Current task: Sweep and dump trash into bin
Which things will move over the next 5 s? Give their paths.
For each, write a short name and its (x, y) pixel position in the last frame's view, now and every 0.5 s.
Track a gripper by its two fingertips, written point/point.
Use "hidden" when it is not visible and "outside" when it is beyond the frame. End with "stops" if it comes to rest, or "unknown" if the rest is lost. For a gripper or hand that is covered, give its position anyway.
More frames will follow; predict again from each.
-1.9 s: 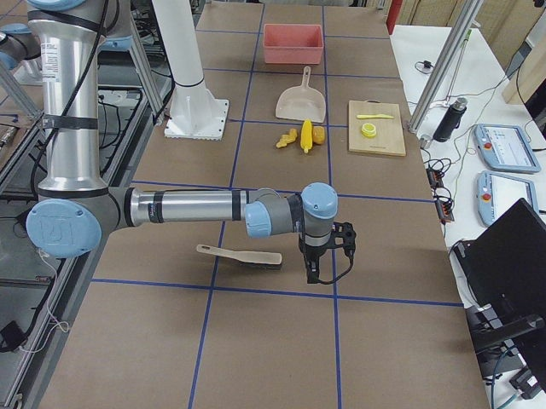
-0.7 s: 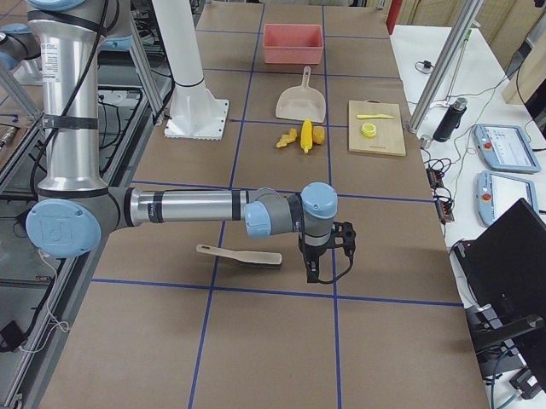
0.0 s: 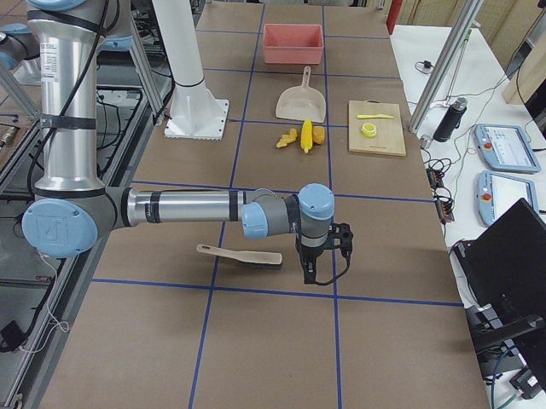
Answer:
beige hand brush: (244, 257) (244, 257) (244, 257) (244, 257) (244, 257) (244, 257) (244, 257) (244, 257) (244, 255) (246, 246) (247, 237)
robot's left gripper: (312, 4)/(305, 8) (328, 28)/(316, 32) (329, 49)/(313, 51) (326, 49)/(307, 51) (322, 54)/(304, 56) (322, 65)/(304, 65) (322, 72)/(304, 71) (315, 79)/(298, 78) (313, 86)/(296, 85) (311, 90)/(294, 89) (310, 92)/(293, 91)
robot's right gripper: (306, 252)/(308, 280) (308, 248)/(310, 275) (311, 228)/(308, 253) (280, 226)/(275, 250) (246, 234)/(240, 259) (234, 242)/(226, 267) (234, 232)/(225, 255) (228, 234)/(219, 257) (222, 238)/(213, 260) (217, 245)/(211, 261) (214, 246)/(212, 253)

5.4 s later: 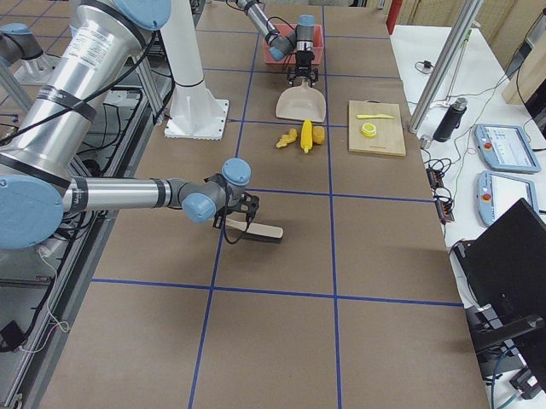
beige hand brush: (248, 229) (260, 196) (272, 162) (277, 149) (279, 140) (282, 132) (286, 122) (286, 115) (286, 107) (295, 111) (308, 121)
tan ginger root: (287, 138) (287, 138) (287, 138) (289, 135) (291, 131) (295, 127) (301, 121) hidden hidden hidden hidden
robot's right gripper: (219, 218)/(217, 225) (237, 170)/(235, 175) (247, 151)/(246, 156) (249, 143)/(248, 148) (252, 137)/(251, 141) (258, 127)/(256, 131) (261, 116)/(260, 120) (262, 108)/(260, 112) (263, 99)/(261, 103) (268, 95)/(266, 99) (282, 104)/(280, 109)

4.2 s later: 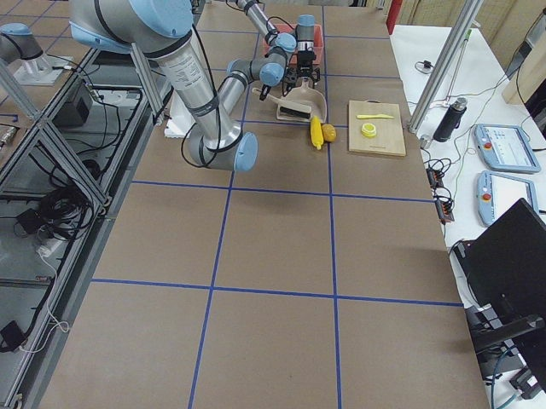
beige hand brush: (286, 105) (299, 114) (313, 124) (319, 131) (319, 135) (318, 138) (314, 137) (304, 129) (295, 121) stops
yellow corn cob: (317, 133) (317, 133) (317, 133) (316, 132) (316, 132) (315, 131) (311, 129) (303, 125) (295, 121) stops
robot's right gripper: (263, 97)/(261, 101) (272, 96)/(270, 100) (286, 111)/(285, 116) (290, 139)/(291, 144) (293, 152)/(296, 156) (299, 150)/(301, 154) (287, 146)/(290, 150) (275, 137)/(278, 141) (267, 128)/(270, 132) (267, 124)/(270, 128) (272, 124)/(275, 128)

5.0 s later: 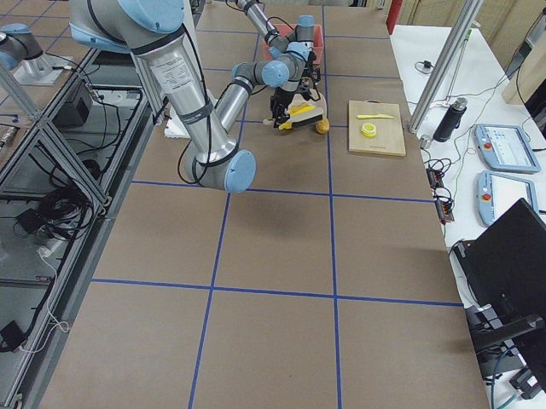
beige hand brush: (297, 118) (303, 123) (310, 128) (310, 127) (303, 121) (297, 114) (294, 108) (296, 103) (298, 98) (298, 116) (298, 166)
orange-brown potato: (322, 124) (321, 122) (320, 119) (319, 115) (317, 111) (316, 107) stops
robot's right gripper: (272, 124)/(275, 128) (281, 134)/(284, 137) (289, 136)/(292, 140) (286, 134)/(288, 138) (278, 127)/(280, 131) (272, 119)/(274, 123) (268, 112)/(270, 116) (267, 102)/(269, 106) (268, 97)/(270, 101) (278, 113)/(279, 117) (284, 163)/(285, 168)

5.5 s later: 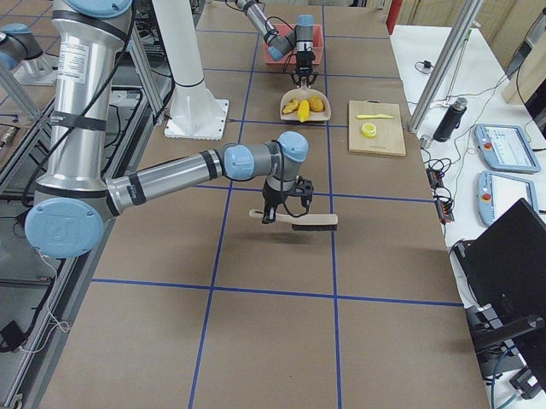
beige hand brush: (298, 221) (286, 240) (280, 251) (278, 257) (277, 263) stops
beige dustpan: (305, 102) (304, 100) (306, 94) (309, 81) (310, 66) (307, 42) (303, 29) (299, 20) (297, 12) (298, 9) (300, 7)
yellow corn cob: (304, 110) (304, 107) (304, 101) (305, 88) (305, 72) (302, 48) (298, 35) (295, 28) (291, 24) (289, 30) (288, 37)
tan ginger root: (290, 107) (289, 104) (291, 98) (293, 86) (294, 71) (292, 48) (288, 36) (285, 29) (283, 23) (285, 22) (288, 20)
orange-brown potato: (317, 103) (316, 101) (318, 95) (320, 82) (321, 65) (315, 38) (310, 25) (305, 16) (301, 10) hidden hidden
robot's left gripper: (303, 96)/(303, 96) (303, 95)/(303, 95) (303, 89)/(303, 89) (310, 78)/(310, 78) (307, 61)/(307, 61) (298, 37)/(298, 37) (295, 19)/(295, 19) (288, 10)/(288, 10) (288, 6)/(288, 6) (291, 3)/(291, 3) outside
robot's right gripper: (265, 216)/(265, 222) (250, 238)/(249, 245) (247, 246)/(246, 253) (245, 252)/(244, 259) (245, 258)/(244, 265) (245, 258)/(244, 266) (247, 252)/(245, 269) (262, 249)/(260, 275) (278, 266)/(273, 295) (283, 269)/(279, 299) (280, 272)/(276, 302)

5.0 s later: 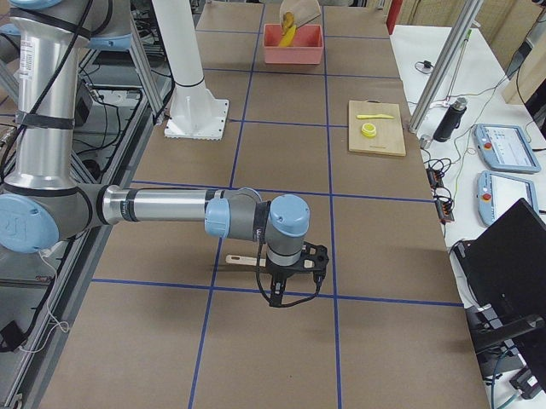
beige dustpan: (299, 7) (303, 3) (306, 2) (310, 6) (315, 12) (319, 18) (308, 50) (295, 75) (281, 95) (284, 97) (288, 99)
robot's left gripper: outside outside outside outside outside (310, 12)/(310, 12) (304, 43)/(304, 43) (288, 74)/(288, 74) (283, 87)/(283, 87) (289, 90)/(289, 90) (291, 91)/(291, 91)
robot's right gripper: (280, 272)/(275, 302) (277, 275)/(272, 305) (277, 275)/(271, 305) (276, 276)/(271, 305) (276, 275)/(270, 305) (274, 279)/(268, 309) stops

